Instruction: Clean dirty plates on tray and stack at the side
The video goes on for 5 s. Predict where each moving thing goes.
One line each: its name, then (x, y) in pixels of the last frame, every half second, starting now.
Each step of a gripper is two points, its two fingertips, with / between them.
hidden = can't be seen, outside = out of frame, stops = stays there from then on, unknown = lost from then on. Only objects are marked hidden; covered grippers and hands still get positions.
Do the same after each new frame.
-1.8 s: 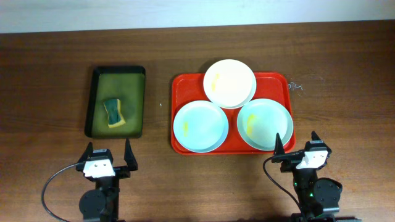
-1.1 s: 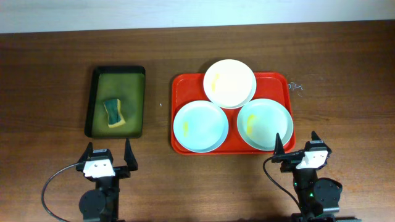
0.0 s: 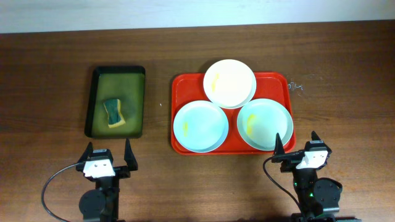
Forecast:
green and yellow sponge: (114, 113) (114, 113) (114, 113) (114, 113) (114, 114) (114, 117) (110, 120) (113, 119) (101, 84) (124, 102) (201, 115)
robot's left gripper: (93, 143)/(126, 139) (139, 138)/(166, 164) (86, 93)/(125, 95) (96, 100)/(125, 92) (107, 109)/(121, 105) (98, 120)/(125, 112) (114, 126)/(114, 126) (114, 116)/(114, 116) (101, 73)/(101, 73) (102, 79)/(102, 79) (203, 105)/(203, 105)

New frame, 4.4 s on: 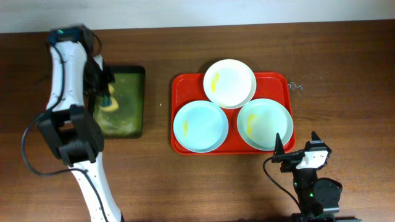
green and yellow sponge: (108, 99) (186, 112) (198, 125) (197, 125) (197, 124) (197, 124) (197, 124) (197, 124) (198, 125) (196, 127) (194, 129)
robot's left gripper: (111, 97)/(111, 97) (189, 95)/(189, 95) (197, 123)/(208, 121) (135, 111)/(168, 103) (139, 118)/(171, 111) (140, 118)/(171, 111) (143, 119)/(174, 111) (149, 118)/(174, 112) (180, 120)/(197, 116) (187, 124)/(198, 121) (195, 124)/(199, 123)
robot's right gripper: (278, 134)/(311, 132) (278, 134)/(311, 132) (278, 134)/(311, 132) (278, 134)/(311, 132) (273, 163)/(297, 132) (249, 95)/(258, 95) (220, 111)/(232, 111) (223, 122)/(228, 121) stops

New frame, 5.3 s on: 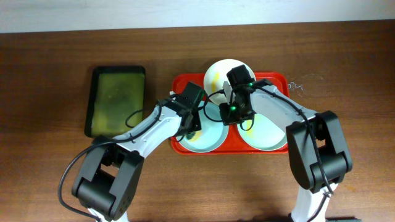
green and yellow sponge: (193, 130) (196, 129) (196, 124) (189, 135) (163, 133) (121, 134) (114, 134) stops
light blue plate: (201, 126) (201, 126) (200, 126) (200, 126) (203, 114) (209, 87) (236, 75) (306, 84) (322, 89) stops
white plate: (230, 84) (230, 84) (230, 84) (230, 84) (230, 84) (230, 84) (230, 84) (230, 84) (230, 84) (230, 84) (222, 87)
robot's left gripper: (187, 127)/(187, 127) (197, 117)/(197, 117) (181, 119)/(181, 119) (189, 133)/(189, 133) (153, 115)/(153, 115) (107, 127)/(107, 127) (108, 127)/(108, 127) stops
robot's right gripper: (225, 122)/(226, 121) (225, 122)/(226, 121) (225, 121)/(226, 121) (225, 121)/(226, 121) (234, 111)/(234, 111) (226, 67)/(226, 67) (252, 72)/(252, 72) (341, 96)/(341, 97) (322, 59)/(335, 73) (247, 81)/(264, 80) (245, 88)/(246, 88)

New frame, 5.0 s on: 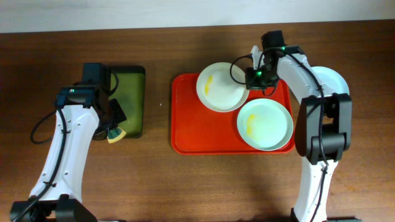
green and yellow sponge: (115, 133) (115, 133) (134, 126) (176, 117) (194, 115) (189, 116) (176, 122) (138, 119) (110, 132) stops
white plate: (223, 87) (215, 90) (206, 106) (201, 117) (200, 116) (199, 115) (201, 113) (210, 95) (219, 72) (240, 79) (312, 78)
robot's left gripper: (110, 125)/(110, 125) (110, 125)/(110, 125) (118, 117)/(118, 117) (180, 109)/(180, 109) (180, 113)/(180, 113) (191, 109)/(191, 109) (174, 120)/(174, 120) (123, 112)/(123, 112) (102, 124)/(102, 124) stops
robot's right gripper: (247, 87)/(247, 87) (231, 87)/(240, 86) (224, 109)/(224, 109) (224, 110)/(224, 110) (223, 110)/(223, 110) (222, 110)/(223, 110) (222, 110)/(222, 110) (239, 76)/(239, 76) (227, 48)/(227, 48) (278, 63)/(278, 63) (361, 101)/(361, 101)

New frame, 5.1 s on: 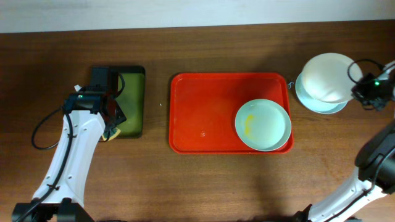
green and yellow sponge: (110, 131) (110, 131) (112, 130) (113, 129) (114, 129) (114, 129) (115, 129) (121, 111) (123, 90) (122, 75) (189, 103)
white plate: (331, 78) (323, 83) (322, 89) stops
pale green plate: (263, 125) (263, 125) (263, 125) (263, 125) (263, 125) (262, 125) (248, 125) (225, 121) (213, 118) (213, 117) (209, 114)
robot's left gripper: (104, 124)/(104, 124) (104, 124)/(104, 124) (105, 122)/(105, 122) (107, 122)/(107, 122) (107, 122)/(107, 122) (107, 122)/(107, 122) (107, 122)/(107, 122) (114, 103)/(114, 103) (125, 103)/(125, 103) (119, 75)/(119, 75) (194, 103)/(194, 103)
robot's right gripper: (352, 94)/(352, 94) (347, 95)/(349, 96) (311, 88)/(325, 103) (275, 113)/(296, 115) (278, 121)/(292, 122) (279, 124)/(290, 125) (261, 123)/(273, 123) (246, 116)/(248, 116) (236, 115)/(239, 116) (236, 114)/(239, 114) (233, 113)/(233, 113)

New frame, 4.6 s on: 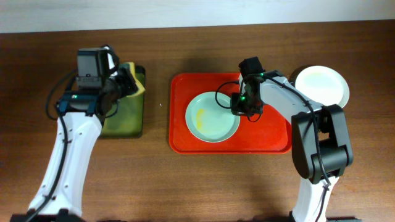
green and yellow sponge: (133, 80) (204, 109) (190, 111) (186, 113) (174, 112) (128, 107) (106, 111) (115, 112) (119, 110) stops
pale green plate: (212, 117) (209, 113) (207, 113) (204, 113) (204, 113) (219, 108) (234, 93) (229, 97) (223, 84) (273, 77) (272, 81)
robot's left gripper: (128, 79)/(128, 79) (203, 106)/(203, 106) (182, 111)/(182, 111) (202, 105)/(202, 105) (167, 96)/(167, 96) (117, 98)/(117, 98) (98, 106)/(98, 106) (111, 100)/(112, 100) (97, 104)/(120, 91) (82, 95)/(111, 77) (83, 95)/(111, 77)
robot's right gripper: (235, 113)/(238, 113) (233, 113)/(233, 113) (232, 114)/(232, 114) (231, 113)/(232, 113) (230, 114)/(230, 114) (244, 98)/(244, 98) (250, 67)/(250, 67) (261, 83)/(261, 83) (255, 82)/(255, 82) (308, 74)/(308, 74) (296, 63)/(296, 63)

